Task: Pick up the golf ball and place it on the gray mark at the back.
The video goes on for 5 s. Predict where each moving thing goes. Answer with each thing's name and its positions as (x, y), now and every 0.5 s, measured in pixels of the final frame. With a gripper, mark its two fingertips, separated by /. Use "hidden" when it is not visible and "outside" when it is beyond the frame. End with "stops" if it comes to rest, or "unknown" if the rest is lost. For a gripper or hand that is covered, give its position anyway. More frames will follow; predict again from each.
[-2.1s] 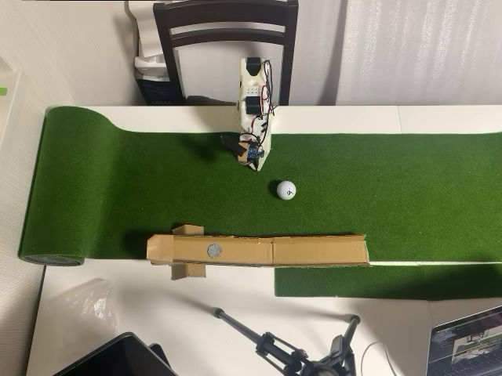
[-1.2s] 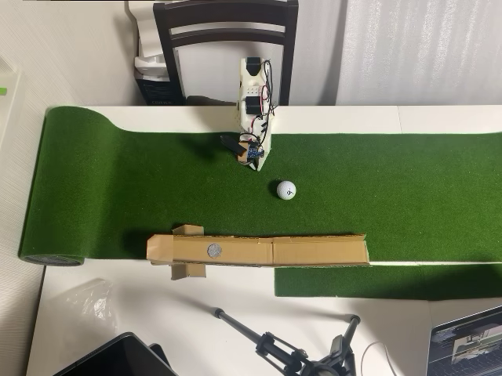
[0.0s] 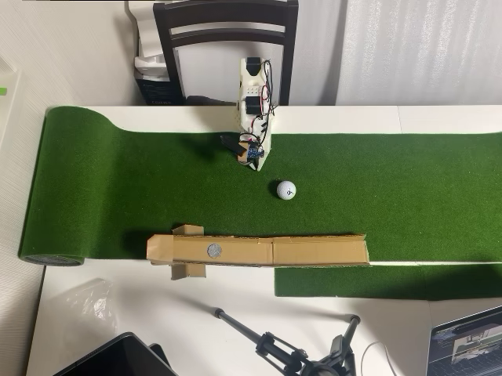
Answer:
gripper: (255, 174)/(255, 174) (255, 174)/(255, 174) (255, 174)/(255, 174) (255, 172)/(255, 172) (255, 169)/(257, 165) (255, 171)/(257, 167) (264, 176)/(266, 171) (281, 176)/(283, 168) (290, 183)/(291, 172) (291, 183)/(294, 160) (295, 194)/(298, 168)

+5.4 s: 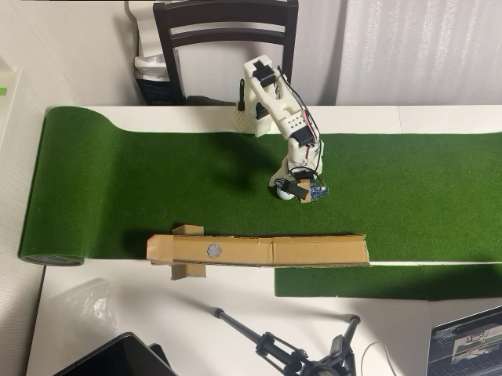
gripper: (306, 192)/(305, 165) (303, 196)/(304, 168) (300, 197)/(305, 170) (301, 202)/(306, 175) (302, 204)/(306, 179) (300, 204)/(304, 180) (300, 203)/(303, 177) (300, 200)/(304, 175) (300, 201)/(303, 180) stops

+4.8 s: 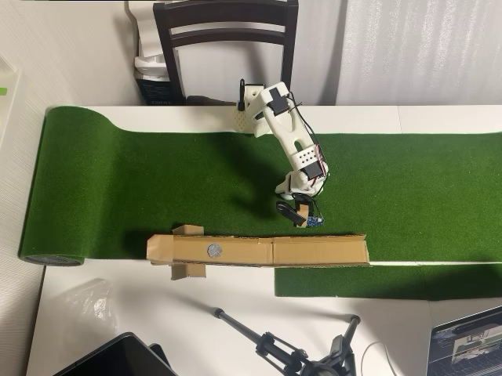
white golf ball: (287, 190) (290, 188) (290, 188) (290, 188) (293, 191) (290, 198) (272, 206) (249, 214) (232, 222) (225, 228) (222, 232)
gripper: (300, 201)/(303, 180) (300, 195)/(302, 176) (300, 194)/(302, 176) (299, 194)/(301, 178) (304, 199)/(306, 182) (301, 206)/(304, 190) (290, 213)/(295, 196) (257, 220)/(263, 205) (237, 228)/(243, 214) (229, 236)/(235, 223) (229, 240)/(235, 227)

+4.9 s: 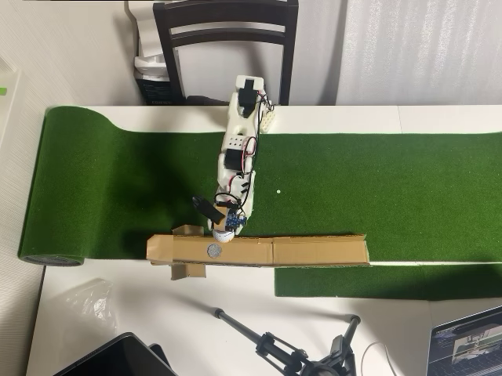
white golf ball: (224, 232) (217, 233) (217, 239) (220, 240) (223, 242) (224, 242) (249, 251) (337, 251) (437, 249) (500, 248) hidden
gripper: (229, 240)/(235, 227) (223, 240)/(230, 228) (221, 246)/(228, 235) (229, 250)/(235, 237) (229, 250)/(236, 237) (229, 250)/(236, 237) (229, 250)/(237, 233) (229, 250)/(238, 232) (229, 250)/(238, 232) (229, 250)/(238, 232) (238, 241)/(245, 222)

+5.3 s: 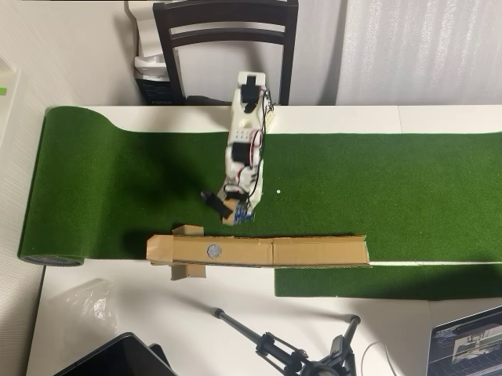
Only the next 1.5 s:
gripper: (240, 221)/(248, 201) (261, 186)/(265, 164) (261, 163)/(265, 144) (260, 167)/(264, 151)

